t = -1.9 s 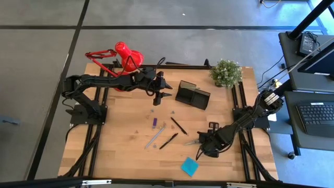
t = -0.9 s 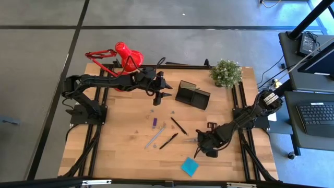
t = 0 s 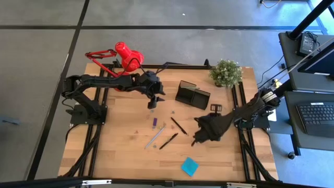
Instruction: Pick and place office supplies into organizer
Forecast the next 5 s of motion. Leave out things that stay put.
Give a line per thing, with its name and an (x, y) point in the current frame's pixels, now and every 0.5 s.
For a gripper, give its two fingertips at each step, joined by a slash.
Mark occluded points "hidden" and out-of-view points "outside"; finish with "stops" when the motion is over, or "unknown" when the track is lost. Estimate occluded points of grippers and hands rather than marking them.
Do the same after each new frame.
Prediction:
blue-handled scissors: hidden (194, 94) (199, 87) (200, 84) (199, 82) (198, 81) (196, 83) hidden (193, 85) stops
robot's right gripper: (214, 120)/(214, 117) (206, 94)/(206, 91) (210, 82)/(209, 79) (209, 82)/(208, 79) (206, 80)/(205, 78) (205, 80)/(203, 77) (203, 81)/(201, 78) (204, 81)/(201, 78) (197, 92)/(197, 87) (190, 114)/(191, 110) (189, 131)/(190, 127)

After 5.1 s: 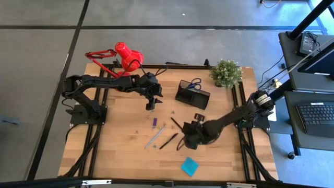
black pen: (179, 126) (179, 126) (179, 126) (179, 126) (179, 126) (178, 126) (176, 125) (178, 123) (183, 116) (188, 102) (189, 94)
robot's right gripper: (188, 132)/(190, 127) (186, 138)/(187, 134) (186, 139)/(187, 135) (186, 139)/(188, 132) (183, 136)/(186, 131) (183, 133)/(185, 130) (183, 128)/(184, 126) (183, 127)/(184, 126) (189, 122)/(189, 120) (197, 102)/(198, 100) (202, 88)/(202, 86)

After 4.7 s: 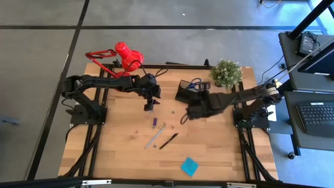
black pen: (190, 96) (189, 92) (188, 90) hidden hidden (188, 87) stops
robot's left gripper: (160, 99)/(160, 104) (160, 99)/(160, 104) (160, 99)/(160, 104) (160, 99)/(160, 104) (160, 99)/(160, 104) (160, 99)/(160, 104) (160, 99)/(160, 104) (161, 99)/(160, 104) (162, 104)/(161, 109) (165, 106)/(164, 111) (173, 116)/(170, 122)
robot's right gripper: (200, 95)/(200, 93) (201, 86)/(200, 84) (196, 85)/(196, 83) (193, 86)/(193, 84) (194, 86)/(193, 83) (197, 82)/(196, 78) (192, 111)/(193, 107) (189, 136)/(189, 132) (188, 138)/(187, 134) (193, 132)/(192, 128) (193, 132)/(192, 128)

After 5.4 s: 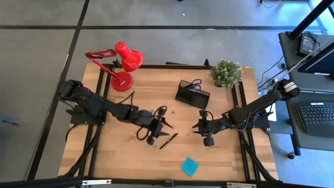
blue sticky note pad: (189, 167) (189, 167) (189, 167) (190, 162) (193, 143) (190, 126) (188, 118) stops
robot's left gripper: (172, 129)/(170, 135) (170, 143)/(167, 149) (170, 143)/(168, 148) (169, 143)/(167, 148) (170, 140)/(168, 145) (167, 128)/(166, 132) (168, 120)/(167, 124) (170, 115)/(168, 120) (181, 113)/(180, 117) (186, 117)/(186, 121) (188, 117)/(187, 121)
robot's right gripper: (193, 132)/(192, 128) (194, 148)/(192, 144) (192, 165)/(190, 161) (193, 163)/(192, 160) (197, 141)/(196, 138) (193, 125)/(192, 122) (189, 117)/(188, 114) (189, 119)/(188, 115) (194, 123)/(193, 119) (196, 123)/(195, 119) (196, 122)/(196, 119)

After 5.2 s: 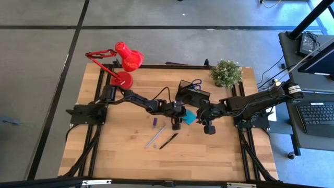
robot's right gripper: (196, 123)/(196, 119) (198, 123)/(197, 120) (198, 121)/(197, 117) (196, 121)/(195, 117) (196, 123)/(194, 120) (192, 121)/(191, 117) (188, 122)/(187, 118) (186, 122)/(186, 119) (186, 123)/(186, 120) (189, 123)/(189, 120) (191, 122)/(191, 119)

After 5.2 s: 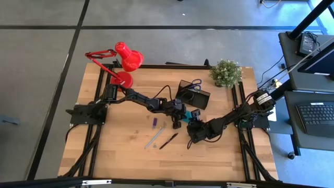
blue sticky note pad: (189, 117) (189, 117) (190, 116) (195, 111) (199, 105) (200, 101) stops
robot's left gripper: (184, 120)/(184, 120) (184, 120)/(184, 120) (181, 115)/(180, 117) (172, 104)/(172, 107) (167, 104)/(168, 107) stops
robot's right gripper: (192, 122)/(191, 119) (192, 120)/(192, 120) (192, 119)/(192, 119) (198, 112)/(198, 112) (204, 105)/(204, 105) (202, 103)/(202, 103) (200, 101)/(200, 101) (202, 101)/(202, 101) (201, 102)/(202, 101) (201, 103)/(201, 100) (201, 103)/(201, 98)

